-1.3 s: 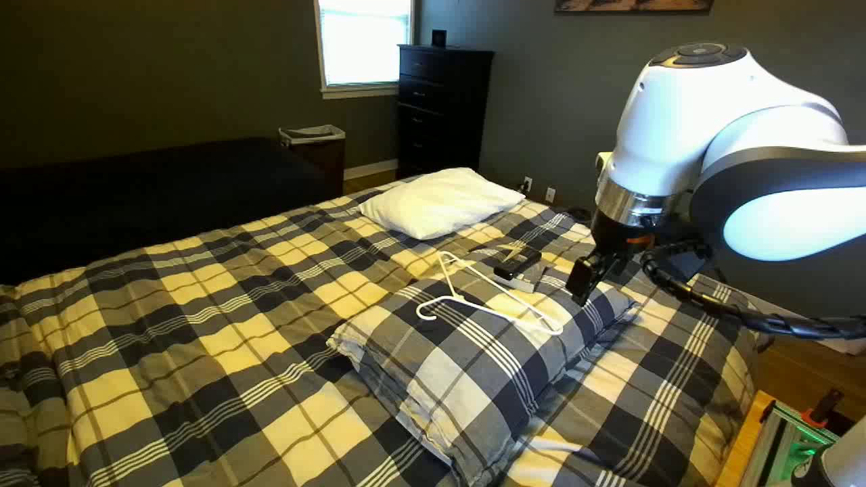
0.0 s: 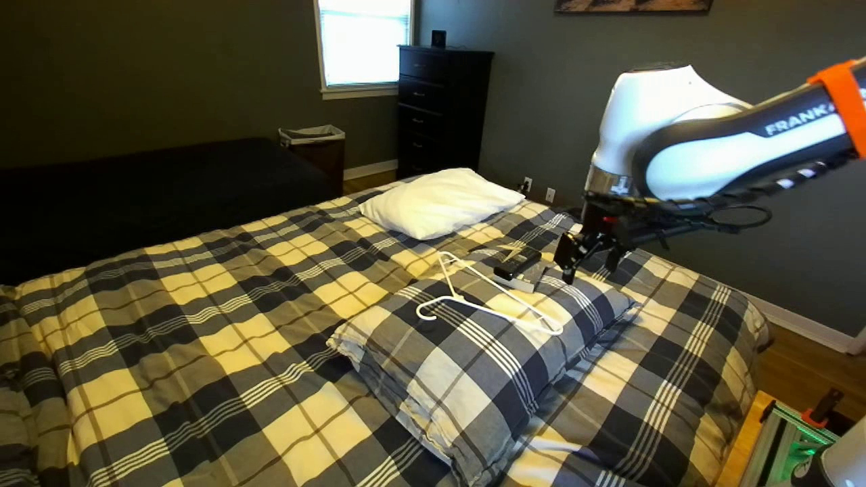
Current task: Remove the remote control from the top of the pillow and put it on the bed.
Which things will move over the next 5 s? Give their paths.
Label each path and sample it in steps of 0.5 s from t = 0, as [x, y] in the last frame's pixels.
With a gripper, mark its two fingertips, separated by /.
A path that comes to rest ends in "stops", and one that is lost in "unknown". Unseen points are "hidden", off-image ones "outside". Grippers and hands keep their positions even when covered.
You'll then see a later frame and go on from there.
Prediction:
gripper: [608, 270]/[569, 282] [589, 242]/[550, 239] [578, 234]/[540, 231] [558, 238]/[520, 233] [555, 251]/[516, 249] [554, 249]/[516, 248] [554, 250]/[516, 248] [543, 261]/[508, 256] [538, 264]/[504, 258] [533, 265]/[501, 257] [522, 270]/[492, 261]

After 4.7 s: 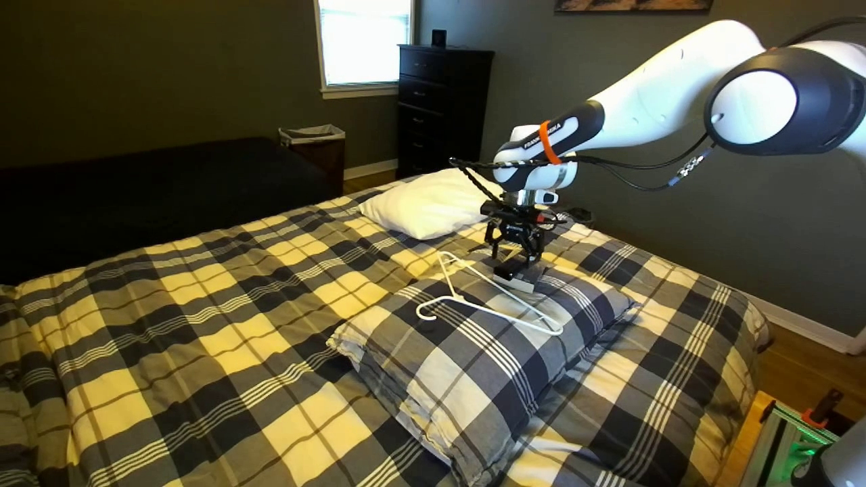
black remote control: [517, 262] [509, 262] [505, 252] [500, 242] [483, 264] [463, 271] [405, 298] hidden hidden hidden [319, 410]
gripper: [527, 268]/[497, 260] [517, 272]/[492, 265] [512, 268]/[495, 264] [511, 245]/[491, 244] [493, 264]/[469, 271] [495, 261]/[472, 268] [413, 285]/[389, 299] [361, 314]/[337, 336] [342, 344]/[312, 364] [352, 422]/[321, 447] [347, 426]/[320, 453]

